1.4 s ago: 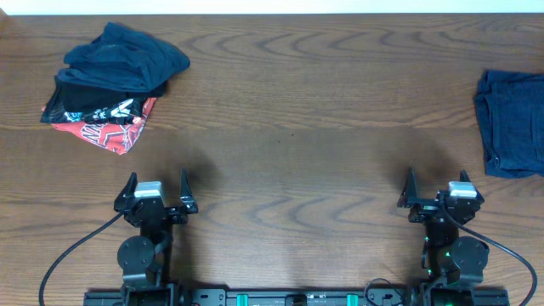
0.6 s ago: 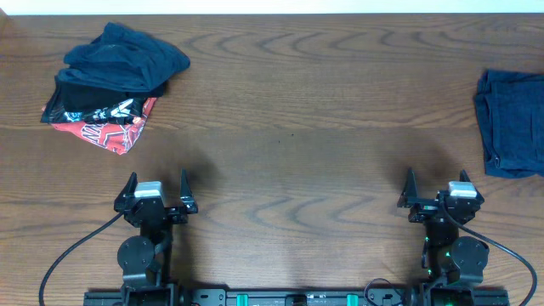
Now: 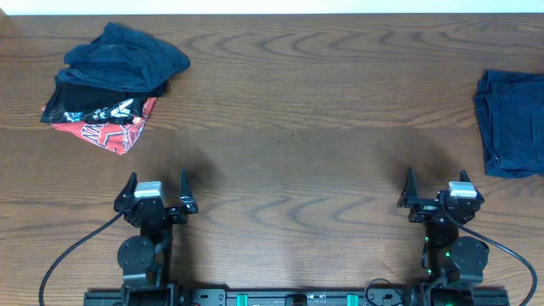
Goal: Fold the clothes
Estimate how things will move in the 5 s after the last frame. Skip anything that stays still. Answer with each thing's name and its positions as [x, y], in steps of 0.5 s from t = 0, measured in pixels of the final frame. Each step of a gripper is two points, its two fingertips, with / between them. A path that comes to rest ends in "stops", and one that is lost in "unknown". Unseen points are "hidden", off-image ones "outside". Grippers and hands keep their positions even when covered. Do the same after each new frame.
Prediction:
navy blue shorts: [123, 60] [123, 60] [123, 60] [123, 60] [123, 60] [123, 60] [123, 60] [123, 60] [124, 52] [270, 102] [325, 128]
robot's left gripper: [137, 174]/[183, 171] [137, 174]/[183, 171] [137, 174]/[183, 170] [144, 175]/[188, 172] [145, 167]/[189, 161] [127, 108]/[173, 98] [98, 53]/[131, 31] [120, 62]/[140, 38] [130, 24]/[131, 23] [263, 82]/[266, 81] [264, 107]/[271, 108]
robot's right gripper: [412, 168]/[460, 171] [412, 168]/[460, 171] [408, 168]/[455, 171] [408, 165]/[455, 167] [406, 142]/[451, 145] [405, 127]/[451, 130] [405, 128]/[450, 131] [404, 130]/[449, 132] [404, 130]/[449, 133] [404, 130]/[449, 133] [396, 135]/[440, 135]

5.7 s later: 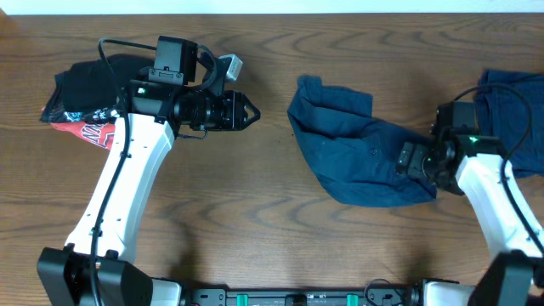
navy blue shorts: [357, 151] [357, 151] [354, 131] [351, 96] [360, 109] [366, 115] [378, 117] [385, 118] [387, 118] [387, 118] [373, 121]
robot's left gripper: [248, 114]/[259, 114] [248, 115]/[258, 115] [248, 115]/[258, 115] [247, 115]/[259, 115] [247, 113]/[260, 113] [247, 111]/[260, 112] [247, 109]/[261, 109] [254, 105]/[273, 108] [267, 104]/[288, 106] [275, 105]/[295, 105] [287, 114]/[287, 114]
robot's right gripper: [401, 164]/[442, 179] [398, 153]/[424, 166] [396, 151]/[396, 151] [387, 65]/[387, 65] [379, 88]/[379, 88] [363, 79]/[363, 79] [475, 76]/[496, 86] [449, 99]/[474, 111] [434, 112]/[463, 124] [431, 115]/[461, 127] [429, 117]/[459, 129]

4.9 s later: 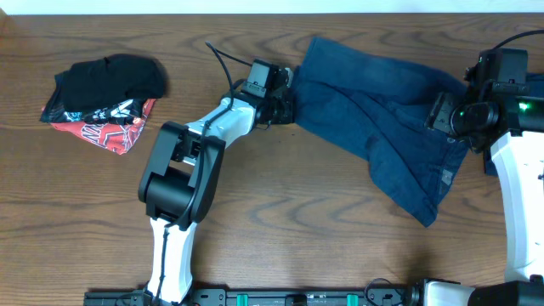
navy blue shorts: [388, 118] [314, 133] [289, 143] [288, 143] [288, 143] [287, 141] [279, 131] [286, 123] [289, 119] [289, 119] [293, 121]
robot's left gripper: [293, 112]/[294, 112] [201, 146]/[202, 146] [184, 168]/[205, 162] [184, 166]/[206, 160] [184, 166]/[206, 159] [185, 164]/[206, 158] [205, 121]/[225, 115] [208, 129]/[227, 123] [195, 144]/[215, 139] [198, 154]/[213, 151] [210, 161]/[211, 161]
robot's right gripper: [430, 115]/[460, 127] [426, 130]/[459, 142] [396, 148]/[427, 156] [351, 200]/[380, 203] [341, 224]/[361, 226] [351, 222]/[353, 222] [361, 177]/[361, 177] [379, 160]/[379, 160] stops

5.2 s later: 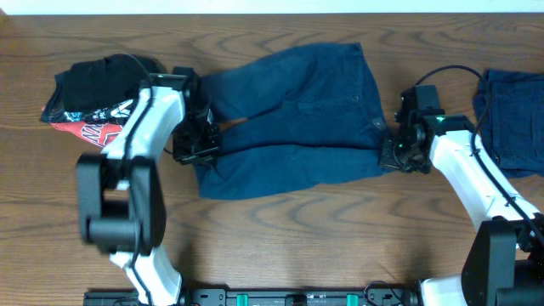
navy blue shorts: [296, 122] [320, 142] [318, 148] [317, 154] stops
robot's left gripper: [213, 164]/[214, 164] [228, 204]/[231, 204] [226, 235]/[240, 238] [242, 159]/[255, 159] [252, 212]/[266, 212] [265, 243]/[271, 244] [278, 179]/[295, 182] [261, 219]/[277, 221] [264, 244]/[274, 247] [285, 180]/[309, 187] [259, 247]/[282, 253]
robot's right gripper: [392, 163]/[392, 163] [416, 186]/[420, 187] [432, 185]/[439, 187] [405, 136]/[407, 137] [378, 189]/[381, 190] [395, 212]/[397, 213] [395, 202]/[397, 203] stops

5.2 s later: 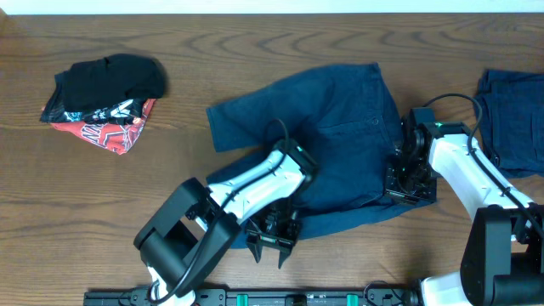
navy blue shorts: [316, 157] [316, 157] [316, 157] [316, 156] [311, 150] [303, 145] [303, 145] [303, 145] [330, 117] [347, 102] [348, 102]
robot's left gripper: [261, 262]/[280, 268] [269, 242]/[291, 251] [212, 128]/[241, 123] [216, 114]/[234, 108] [228, 28]/[228, 28] [187, 116]/[219, 99] [189, 161]/[225, 146] [208, 169]/[245, 160] [219, 178]/[256, 170] [229, 175]/[264, 168] [228, 166]/[264, 159]
robot's right gripper: [395, 202]/[395, 202] [395, 196]/[399, 197] [388, 110]/[408, 113] [389, 115]/[408, 118] [390, 115]/[407, 118] [392, 105]/[410, 106] [371, 82]/[388, 81] [361, 73]/[364, 72] [387, 52]/[387, 52] [422, 51]/[428, 53] [456, 104]/[469, 109]

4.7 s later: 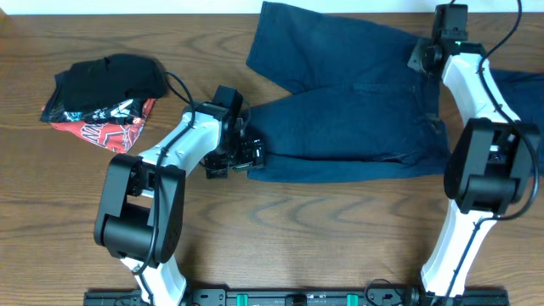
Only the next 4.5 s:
robot's left gripper: [228, 175]/[263, 168] [237, 157]/[272, 152] [244, 153]/[277, 150] [256, 147]/[287, 150] [256, 146]/[288, 152] [254, 148]/[286, 154] [252, 152]/[285, 157] [253, 149]/[283, 154] [267, 160]/[288, 166] [272, 166]/[273, 166]
robot's right gripper: [424, 63]/[435, 67] [448, 133]/[462, 138] [420, 172]/[432, 177] [436, 168]/[448, 175] [431, 170]/[443, 179] [436, 163]/[440, 167] [438, 165]/[438, 165] [437, 166]/[437, 166] [437, 168]/[437, 168] [436, 171]/[436, 171]

